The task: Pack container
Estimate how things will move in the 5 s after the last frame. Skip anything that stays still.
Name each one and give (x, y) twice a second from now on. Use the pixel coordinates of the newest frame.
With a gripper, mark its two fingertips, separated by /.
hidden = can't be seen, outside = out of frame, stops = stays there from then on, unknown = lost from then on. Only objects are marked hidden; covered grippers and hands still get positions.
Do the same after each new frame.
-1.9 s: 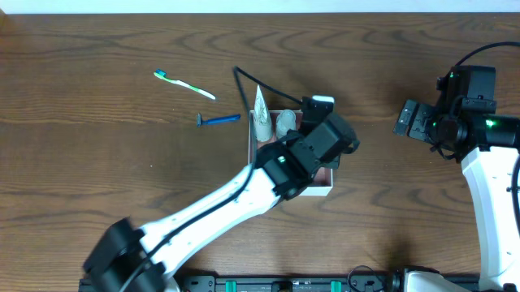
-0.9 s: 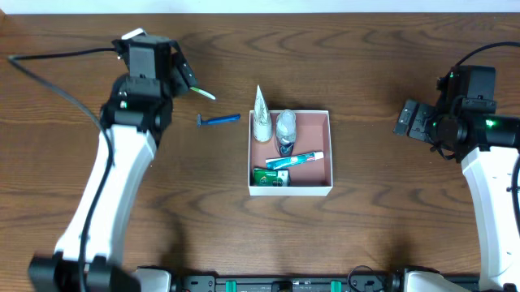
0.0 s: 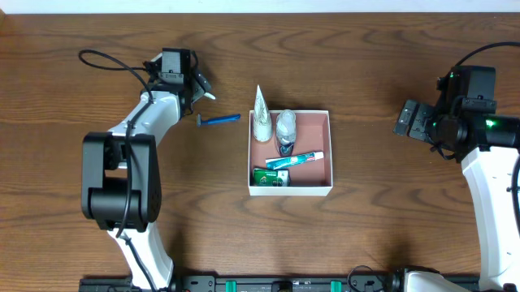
green and white toothbrush: (184, 84) (184, 84) (183, 87) (180, 92) (176, 97) (158, 86) (223, 84) (287, 127) hidden (299, 156) (299, 156)
robot's left gripper: (167, 102)/(196, 81) (168, 100)/(197, 81) (169, 100)/(201, 86) (173, 103)/(200, 93) (184, 107)/(185, 107) (168, 86)/(169, 86) (230, 118)/(231, 118) (311, 152)/(312, 152) (307, 165)/(313, 166) (316, 150)/(331, 153) (284, 121)/(307, 127)

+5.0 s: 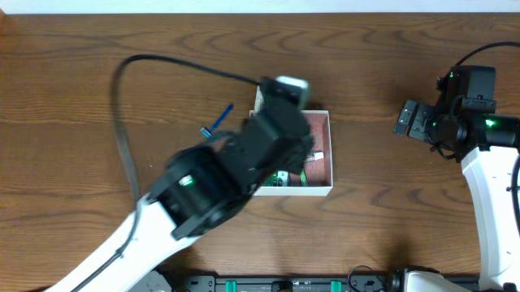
robot's left gripper: (284, 121)/(307, 127) (173, 96)/(196, 90) (180, 105)/(204, 104) (198, 105)/(223, 109) (201, 111)/(224, 117) (203, 114)/(225, 121) (203, 113)/(226, 121) (203, 119)/(226, 128) (206, 121)/(224, 128) (210, 129)/(219, 133) (214, 131)/(215, 131)

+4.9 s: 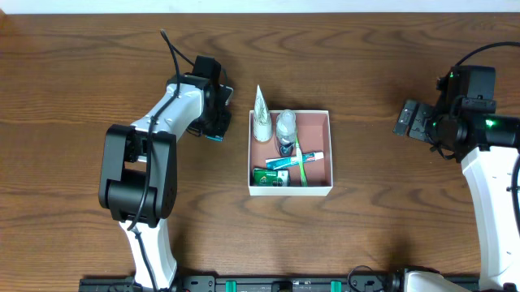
blue disposable razor: (218, 122) hidden hidden hidden hidden hidden hidden (321, 156) stops
robot's left gripper: (214, 131)/(215, 131) (212, 115)/(212, 115) (232, 103)/(233, 103) (295, 129)/(296, 129) (310, 148)/(315, 149) (305, 142)/(323, 147) (232, 123)/(285, 136) (153, 188)/(206, 204) (157, 163)/(199, 152) (151, 174)/(183, 161) (133, 174)/(167, 160)

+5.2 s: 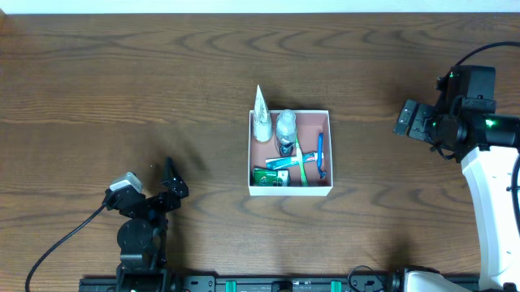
robot's right gripper: (400, 118)/(442, 132) (400, 118)/(442, 132) (419, 111)/(465, 127) (418, 125)/(465, 132) (396, 150)/(439, 150) (388, 161)/(430, 165) stops

